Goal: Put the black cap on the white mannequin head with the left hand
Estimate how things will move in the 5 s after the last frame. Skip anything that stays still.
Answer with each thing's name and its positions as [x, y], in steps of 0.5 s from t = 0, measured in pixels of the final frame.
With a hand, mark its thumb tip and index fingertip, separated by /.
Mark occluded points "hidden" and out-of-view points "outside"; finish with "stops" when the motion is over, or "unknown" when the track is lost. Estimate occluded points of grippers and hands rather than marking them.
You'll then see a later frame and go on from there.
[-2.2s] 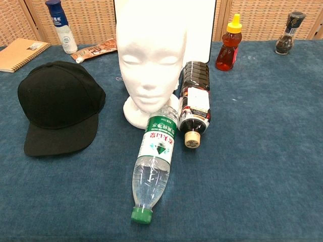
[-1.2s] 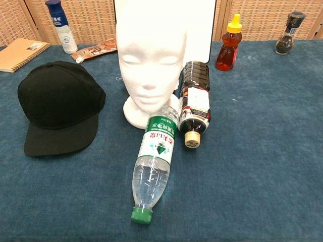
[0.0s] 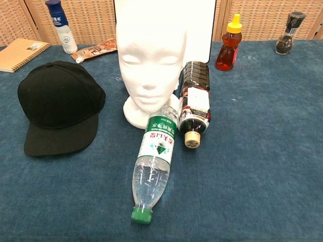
black baseball cap: [60, 107] [60, 107] [60, 107] [60, 107] [60, 107] [60, 106] [60, 102] [61, 86] [62, 69] [63, 65] [64, 65]
left robot hand: outside [15, 146]/[6, 129] [36, 155]/[26, 142] [45, 158]/[36, 146] [49, 159]/[41, 148] [52, 158]/[45, 148] [53, 150]/[47, 142] [53, 126]/[46, 118] [53, 96]/[47, 85] [48, 85]/[49, 68] [48, 87]/[50, 72]

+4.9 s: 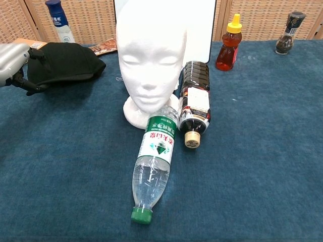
black baseball cap: [64, 65] [65, 65] [55, 63] [49, 42] [66, 15] [105, 0] [150, 0] [162, 0] [151, 0] [141, 8] [142, 15]
left robot hand: [48, 86]/[50, 71] [48, 87]/[51, 75] [32, 68]/[38, 59] outside outside outside outside outside outside [96, 1]/[92, 0] [101, 9]/[95, 2]

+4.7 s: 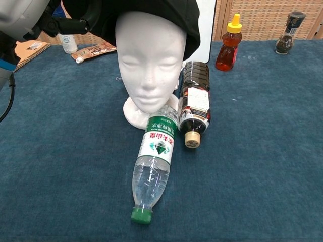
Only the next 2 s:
black baseball cap: [139, 13] [144, 17] [133, 21] stops
left robot hand: [96, 1]/[92, 0] [104, 15]/[97, 3] [95, 35]/[72, 16] [79, 47]/[56, 12] [21, 65]/[44, 13]

